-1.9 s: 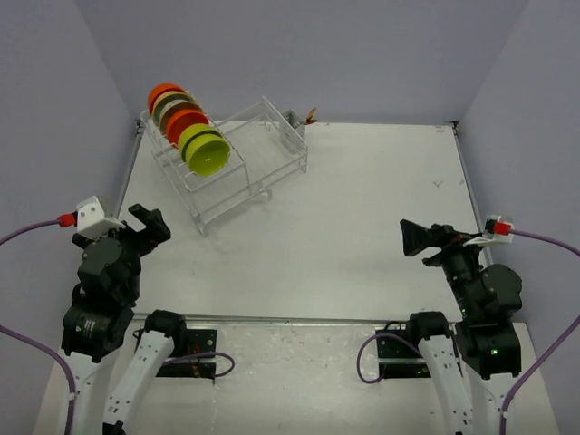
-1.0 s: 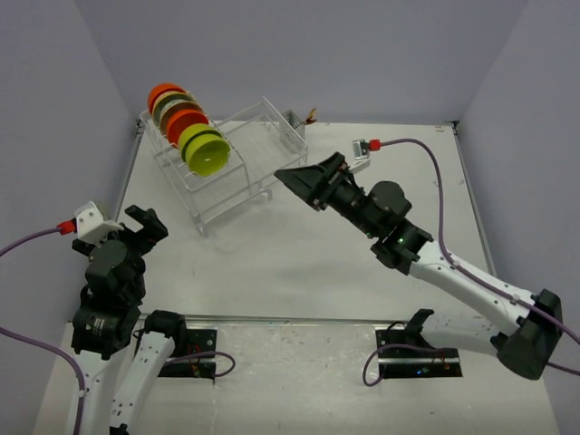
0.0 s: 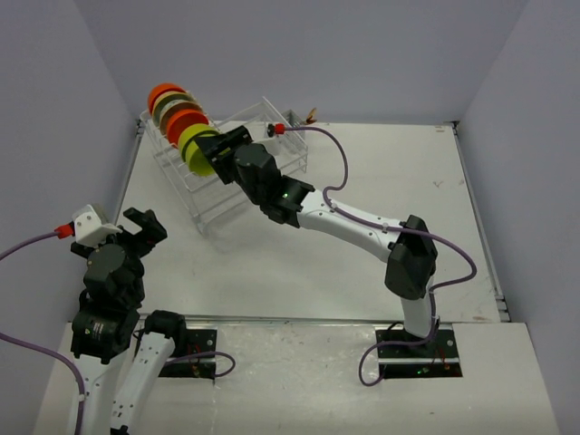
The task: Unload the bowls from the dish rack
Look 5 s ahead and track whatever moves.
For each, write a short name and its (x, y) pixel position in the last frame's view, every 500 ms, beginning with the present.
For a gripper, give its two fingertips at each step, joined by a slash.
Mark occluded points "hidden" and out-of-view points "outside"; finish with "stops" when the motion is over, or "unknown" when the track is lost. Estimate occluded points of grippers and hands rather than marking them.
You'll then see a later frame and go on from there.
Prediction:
lime green bowl: (208, 154) (208, 154) (208, 154) (208, 153) (208, 154) (210, 156) (280, 131) (360, 133) (357, 168) stops
robot's right gripper: (197, 140)/(208, 155) (197, 142)/(203, 150) (197, 142)/(199, 145) (201, 142)/(201, 143) (205, 145)/(206, 146) (208, 143)/(208, 144) (235, 134)/(235, 135) (344, 127)/(345, 127) (343, 173)/(344, 172) (335, 163)/(353, 160) (241, 136)/(254, 148)

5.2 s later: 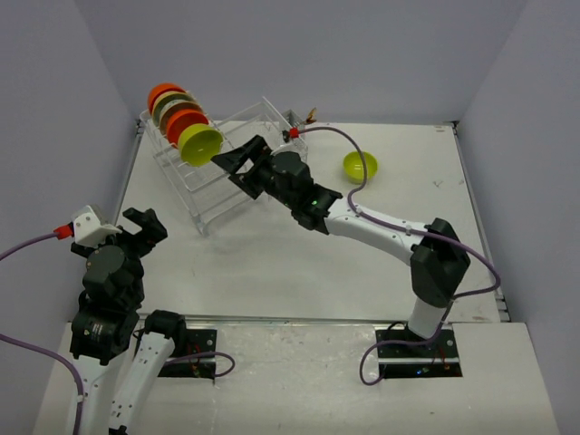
lime green bowl: (200, 145) (200, 145) (200, 145) (200, 145) (200, 144) (245, 112) (312, 116) (363, 161) stops
robot's left gripper: (117, 229)/(150, 210) (117, 229)/(150, 210) (117, 230)/(150, 210) (117, 230)/(150, 210) (116, 230)/(149, 210) (116, 230)/(149, 210) (115, 231)/(148, 210) (115, 230)/(148, 210) (117, 229)/(150, 210) (128, 196)/(165, 181) (156, 119)/(190, 115)
robot's right gripper: (215, 157)/(230, 174) (199, 118)/(211, 140) (191, 127)/(202, 143) (191, 129)/(192, 131) (192, 134)/(192, 134) (201, 110)/(201, 110) (352, 104)/(353, 104) (352, 160)/(353, 160) (350, 167)/(353, 165) (344, 155)/(374, 146) (361, 179)/(395, 177)

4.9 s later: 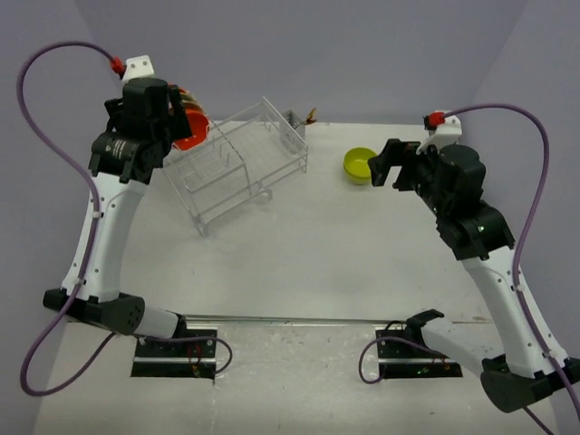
orange bowl: (188, 130) hidden (188, 130) hidden hidden hidden hidden hidden (248, 132) (296, 167) (306, 172)
robot's left gripper: (139, 132)/(175, 123) (177, 121)/(206, 126) (169, 113)/(197, 125) (170, 116)/(187, 123) (170, 119)/(180, 123) (173, 123)/(174, 124) (175, 123)/(176, 123) (178, 115)/(179, 115) (234, 128)/(234, 128) (276, 160)/(277, 160) (254, 153)/(288, 161)
robot's right gripper: (368, 159)/(404, 158) (356, 203)/(388, 202) (356, 203)/(387, 201) (355, 203)/(387, 201) (355, 205)/(386, 202) (354, 204)/(385, 201) (354, 204)/(385, 201) (354, 203)/(385, 199) (314, 175)/(341, 169) (313, 163)/(329, 161) (327, 165)/(328, 165)

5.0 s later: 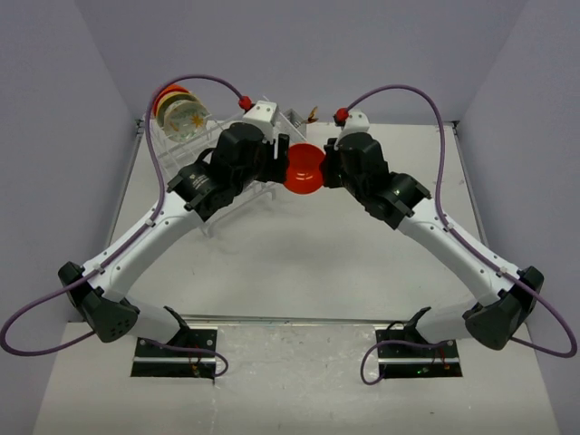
orange bowl: (304, 169) (333, 211) (337, 211) stops
bowl with orange flower pattern: (185, 121) (185, 121) hidden hidden hidden hidden (215, 106) (288, 147) (312, 172) (358, 191) (394, 209)
robot's left gripper: (261, 156)/(287, 162) (145, 117)/(187, 108) (142, 110)/(183, 102) (164, 112)/(189, 118) (167, 112)/(175, 115) (169, 112)/(169, 112) (183, 104)/(183, 104) (274, 140)/(274, 140) (294, 170)/(294, 170) (273, 151)/(304, 155) (177, 106)/(216, 98)
robot's right gripper: (323, 165)/(324, 164) (351, 212)/(352, 212) (346, 212)/(368, 214) (366, 195)/(398, 198) (367, 201)/(398, 204) (367, 200)/(398, 203) (361, 196)/(392, 197) (310, 154)/(343, 148) (328, 161)/(339, 159) (354, 174)/(354, 174) (411, 215)/(412, 215)

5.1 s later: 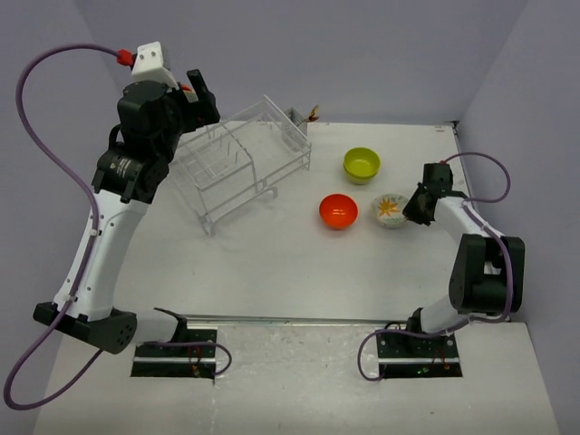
cream bowl with blue and yellow pattern: (180, 111) (180, 111) (180, 111) (180, 111) (180, 111) (178, 111) (177, 109) (179, 96) (188, 86) (220, 79) (334, 152)
robot's left gripper: (172, 105)/(211, 97) (163, 111)/(200, 98) (180, 133)/(190, 100) (178, 112)/(179, 80) (172, 100)/(172, 80) (175, 91)/(175, 91) (177, 90)/(177, 90) (181, 81)/(181, 81) (185, 76)/(185, 76) (233, 69)/(233, 69) (342, 156)/(343, 156)
robot's right gripper: (408, 216)/(408, 217) (406, 193)/(430, 212) (396, 194)/(421, 209) (388, 195)/(411, 207) (387, 196)/(411, 205) (388, 195)/(413, 204) (388, 196)/(413, 205) (388, 197)/(412, 205) (388, 197)/(413, 205) (387, 197)/(411, 205) (395, 174)/(422, 183)

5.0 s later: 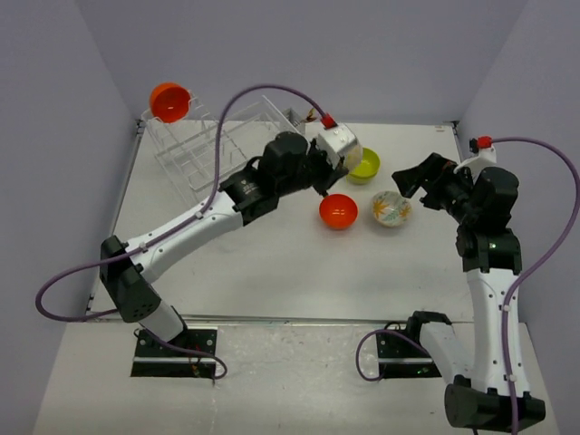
cream bowl with blue and yellow pattern: (341, 156) (334, 215) (341, 222) (351, 221) (402, 201) (399, 200) (388, 207) stops
robot's left gripper: (345, 168)/(345, 168) (328, 236)/(328, 237) (325, 243)/(325, 243) (331, 219)/(328, 250) (254, 152)/(288, 169) (214, 143)/(254, 144) (204, 143)/(242, 140) (165, 124)/(195, 101) (166, 111)/(170, 75) (176, 108)/(176, 78) (169, 91)/(169, 73)
robot's right gripper: (395, 174)/(421, 182) (350, 204)/(377, 206) (340, 222)/(356, 221) (351, 219)/(351, 219) (418, 209)/(419, 210) (412, 209)/(413, 210) (402, 208)/(408, 214) (415, 173)/(439, 193) (397, 187)/(421, 201) (392, 189)/(415, 200) (391, 190)/(414, 198)

